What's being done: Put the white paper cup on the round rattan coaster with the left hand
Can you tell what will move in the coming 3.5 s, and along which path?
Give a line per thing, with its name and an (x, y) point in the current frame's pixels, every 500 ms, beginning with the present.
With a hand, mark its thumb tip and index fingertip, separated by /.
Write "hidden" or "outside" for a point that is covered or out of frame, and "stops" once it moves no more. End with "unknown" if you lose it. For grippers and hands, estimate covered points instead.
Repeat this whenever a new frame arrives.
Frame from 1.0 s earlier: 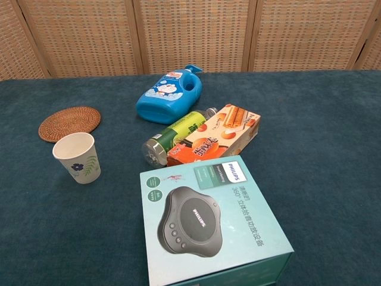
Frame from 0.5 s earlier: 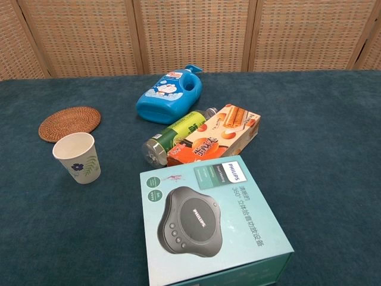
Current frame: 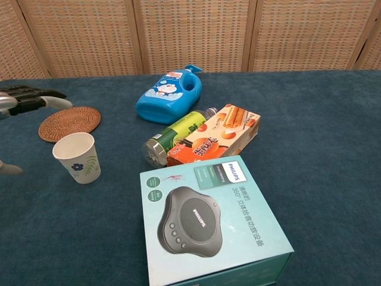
white paper cup with flowers: (78, 157) (78, 157) (73, 147) (46, 101) (50, 99) (64, 106) stops
five-fingered robot hand: (21, 171)/(71, 106) (63, 172)/(108, 117) (64, 160)/(95, 123) (42, 111)/(62, 80) (48, 107)/(58, 80) (61, 113)/(72, 85) (54, 111)/(68, 73) (39, 94)/(52, 46)

